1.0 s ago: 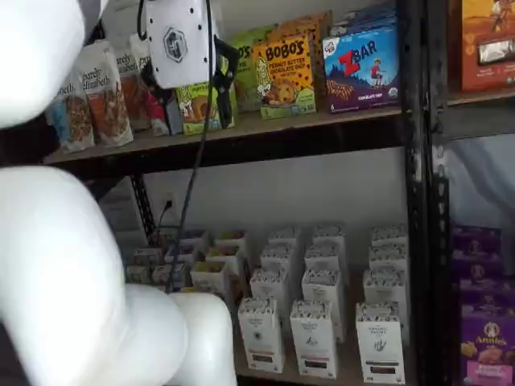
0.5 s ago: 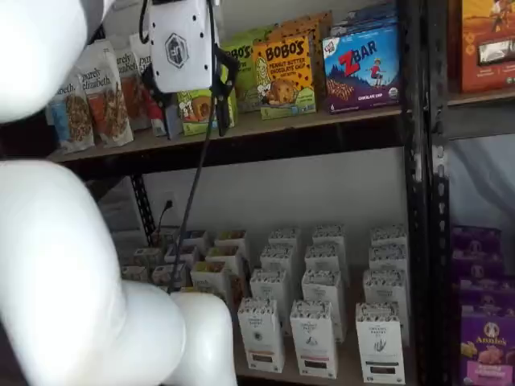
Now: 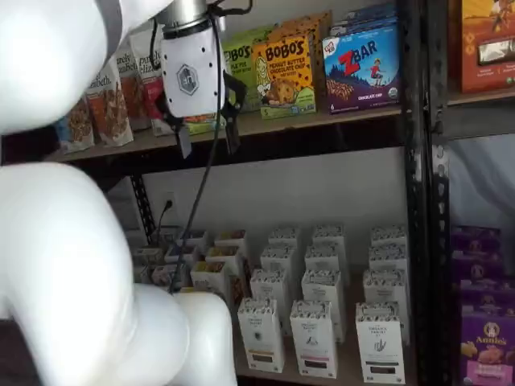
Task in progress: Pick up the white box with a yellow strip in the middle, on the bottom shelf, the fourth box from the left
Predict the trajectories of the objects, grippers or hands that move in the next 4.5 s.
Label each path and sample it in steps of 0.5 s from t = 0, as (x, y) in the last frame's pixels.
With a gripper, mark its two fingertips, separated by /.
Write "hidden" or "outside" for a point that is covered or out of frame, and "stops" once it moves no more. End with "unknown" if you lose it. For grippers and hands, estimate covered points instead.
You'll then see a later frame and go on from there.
gripper: (188, 148)/(232, 144) (196, 173)/(237, 170) (194, 203)/(232, 202) (194, 227)/(229, 226) (199, 244)/(233, 243) (202, 254)/(234, 254) (198, 266)/(228, 268) (199, 285)/(229, 287) (210, 302)/(239, 302) (218, 312)/(247, 312)

